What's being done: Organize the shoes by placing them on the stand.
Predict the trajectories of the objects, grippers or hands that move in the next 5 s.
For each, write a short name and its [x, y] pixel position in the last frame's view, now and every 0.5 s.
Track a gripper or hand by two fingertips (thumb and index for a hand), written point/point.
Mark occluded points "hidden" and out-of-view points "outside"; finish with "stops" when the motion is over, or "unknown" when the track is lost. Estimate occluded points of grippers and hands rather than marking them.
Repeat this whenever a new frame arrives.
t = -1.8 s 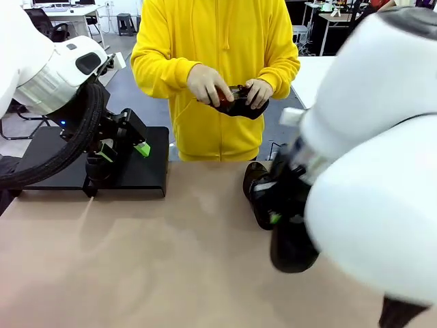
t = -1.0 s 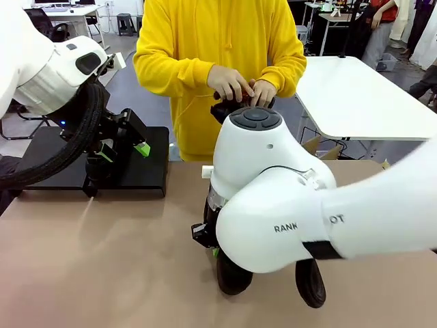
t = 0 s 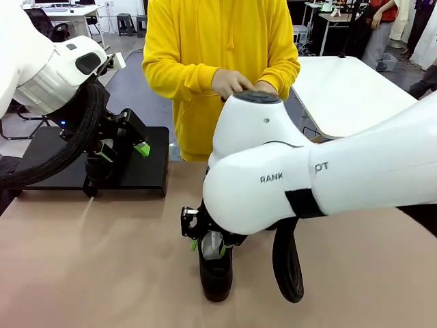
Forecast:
black leather shoe with paper stuffing: [244, 118] [244, 118] [243, 118] [242, 116] [241, 114] [246, 98] [265, 84] [263, 85] [263, 84] [265, 84] [260, 81]
red-brown wooden shoe brush: [237, 97] [236, 103] [235, 106] [234, 103] [234, 100] [236, 102] [243, 74] [244, 72] [243, 71] [240, 70] [237, 64]
hand on the left: [244, 86]/[254, 92] [244, 91]/[252, 98] [243, 92]/[252, 100] [243, 90]/[252, 97] [243, 87]/[253, 94] [241, 92]/[246, 108] [244, 68]/[253, 65] [248, 61]/[258, 58] [247, 60]/[257, 56] [246, 59]/[256, 55] [242, 54]/[251, 49]
hand on the right: [253, 88]/[258, 109] [250, 89]/[257, 110] [249, 90]/[257, 111] [250, 90]/[258, 112] [251, 90]/[259, 113] [253, 84]/[255, 102] [271, 68]/[263, 98] [271, 67]/[262, 97] [271, 65]/[262, 97] [272, 61]/[262, 96] [268, 61]/[248, 89]
robot's left gripper: [146, 152]/[116, 156] [146, 152]/[116, 156] [146, 152]/[116, 156] [146, 152]/[116, 156] [160, 179]/[125, 187] [176, 236]/[137, 245] [200, 245]/[166, 250] [210, 252]/[177, 252] [209, 263]/[183, 264] [202, 265]/[197, 265] [203, 259]/[202, 259]
robot's right gripper: [219, 252]/[194, 246] [229, 254]/[190, 246] [229, 255]/[190, 246] [234, 251]/[194, 244] [316, 235]/[274, 226] [396, 228]/[354, 204] [386, 229]/[344, 208] stops

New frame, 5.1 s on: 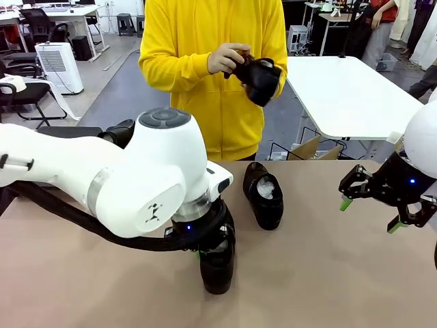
black leather shoe with strap: [216, 243] [171, 156] [153, 145] [143, 137] [145, 143] [146, 146] [146, 149] stops
black leather shoe with paper stuffing: [259, 80] [259, 86] [266, 91] [271, 96] [273, 96] [277, 93] [281, 90] [282, 91] [277, 99] [267, 102] [265, 99]
red-brown wooden shoe brush: [237, 62] [238, 66] [246, 74] [251, 81] [256, 78] [254, 76] [249, 74] [245, 75] [242, 83] [249, 85] [261, 80]
hand on the left: [241, 53]/[250, 48] [247, 55]/[255, 52] [256, 63]/[266, 60] [262, 71]/[272, 71] [267, 68]/[277, 67] [261, 67]/[272, 67] [253, 67]/[264, 68] [249, 69]/[260, 70] [251, 73]/[261, 75] [260, 74]/[270, 74] [272, 71]/[282, 69]
hand on the right: [268, 61]/[244, 87] [268, 66]/[242, 90] [265, 70]/[259, 106] [270, 77]/[268, 115] [273, 75]/[269, 114] [276, 74]/[269, 106] [279, 72]/[269, 96] [280, 73]/[269, 96] [277, 80]/[267, 111] [272, 84]/[265, 116] [277, 82]/[264, 115]
robot's left gripper: [205, 253]/[203, 253] [159, 173]/[158, 173] [134, 157]/[132, 157] [129, 150]/[128, 150] [133, 159]/[132, 159] [135, 157]/[131, 158] [142, 144]/[122, 146] [148, 136]/[116, 139] [147, 138]/[116, 142] [157, 141]/[125, 146] [135, 154]/[97, 159]

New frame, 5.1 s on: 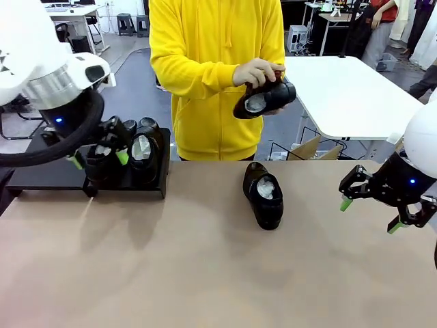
black leather shoe with paper stuffing: [265, 98] [262, 85] [264, 86] [259, 87] [267, 110] [284, 151] [302, 193] [304, 195] stops
red-brown wooden shoe brush: [263, 79] [249, 79] [218, 90] [202, 96] [200, 99] [198, 100] [196, 101] [193, 102] [192, 103] [193, 102] [187, 96]
hand on the left: [274, 70]/[285, 68] [252, 69]/[261, 77] [222, 80]/[228, 89] [204, 87]/[208, 98] [203, 89]/[205, 103] [201, 91]/[201, 105] [199, 92]/[196, 107] [195, 93]/[194, 107] [192, 93]/[194, 108] [193, 93]/[196, 108] [187, 87]/[187, 103]
hand on the right: [279, 81]/[264, 114] [260, 75]/[244, 101] [262, 73]/[254, 94] [254, 76]/[249, 96] [263, 95]/[261, 117] [280, 134]/[292, 155] [298, 172]/[324, 192] [276, 163]/[291, 175] [257, 154]/[262, 159] [250, 148]/[251, 153] [256, 155]/[259, 161]
robot's left gripper: [126, 160]/[87, 164] [117, 172]/[80, 173] stops
robot's right gripper: [387, 230]/[344, 208] [382, 226]/[338, 207] [329, 192]/[288, 188] [307, 179]/[272, 181] [309, 188]/[273, 188] [364, 249]/[316, 241] [371, 246]/[323, 236] [369, 245]/[321, 235] [362, 231]/[316, 221] [356, 221]/[312, 212] [329, 197]/[290, 192]

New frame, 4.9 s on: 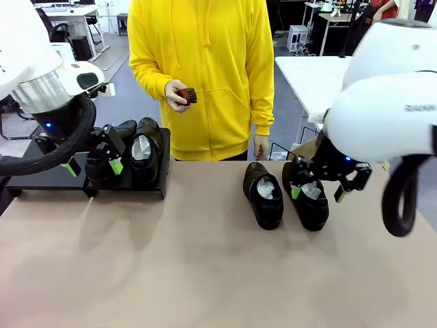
black leather shoe with paper stuffing: [263, 195] [263, 195] [263, 195] [263, 195] [263, 195] [263, 195] [263, 195] [263, 195] [263, 195] [257, 193] [250, 209]
red-brown wooden shoe brush: [186, 96] [190, 97] [192, 97] [192, 97] [193, 96] stops
hand on the left: [186, 87]/[186, 102] [190, 87]/[190, 103] [192, 87]/[192, 103] [192, 87]/[192, 103] [193, 87]/[192, 102] [194, 86]/[193, 102] stops
robot's right gripper: [335, 200]/[295, 195] [327, 197]/[288, 192] [318, 181]/[282, 181] [300, 178]/[275, 177] [288, 186]/[267, 186] [288, 189]/[268, 188] [287, 194]/[267, 193] [282, 197]/[271, 197] [276, 198]/[274, 198] [270, 193]/[269, 193] [265, 211]/[263, 210]

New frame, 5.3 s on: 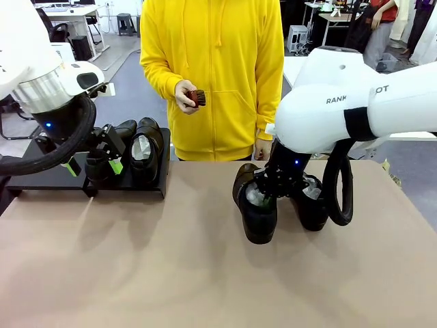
black leather shoe with paper stuffing: [255, 203] [225, 236] [212, 250] stops
red-brown wooden shoe brush: [195, 98] [196, 99] [196, 100] [197, 100] [198, 101] [200, 102] [202, 103] [203, 103] hidden hidden [204, 104]
hand on the left: [195, 89]/[195, 105] [196, 90]/[195, 106] [196, 91]/[196, 107] [197, 91]/[196, 107] [199, 92]/[198, 108] [201, 93]/[200, 110] [203, 94]/[202, 110] [204, 94]/[203, 111] outside outside [204, 95]/[203, 111]
robot's left gripper: [118, 171]/[80, 172] [118, 171]/[80, 172] [118, 171]/[80, 172] [118, 171]/[80, 172] [118, 171]/[80, 172] [118, 171]/[80, 172] [122, 173]/[84, 174] [215, 222]/[171, 221] [227, 232]/[180, 229] [259, 237]/[215, 238] [241, 234]/[203, 240]
robot's right gripper: [268, 207]/[266, 206] [233, 243]/[231, 243] [227, 256]/[222, 255] [237, 246]/[213, 241] [264, 240]/[225, 228] [255, 241]/[217, 230] [257, 240]/[219, 229] [329, 216]/[291, 197] [361, 211]/[325, 185] [372, 214]/[337, 186] [369, 214]/[334, 186]

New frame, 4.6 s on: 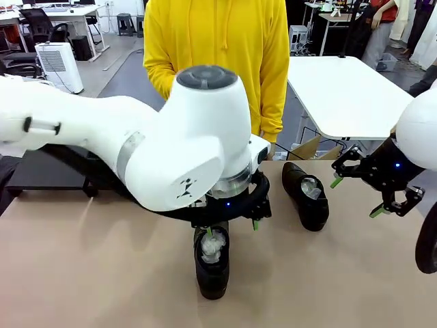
black leather shoe with paper stuffing: [212, 250] [212, 250] [212, 250] [212, 250] [212, 250] [213, 250] [223, 239] [162, 159] [65, 125] [22, 124] [17, 138]
robot's left gripper: [257, 229]/[215, 233] [244, 239]/[207, 246] [263, 245]/[225, 249] [261, 257]/[224, 258] [246, 264]/[223, 263] [233, 263]/[228, 263] [239, 260]/[237, 260] [162, 170]/[160, 170] [69, 129]/[68, 128] [15, 130]/[13, 130] [29, 147]/[27, 146]

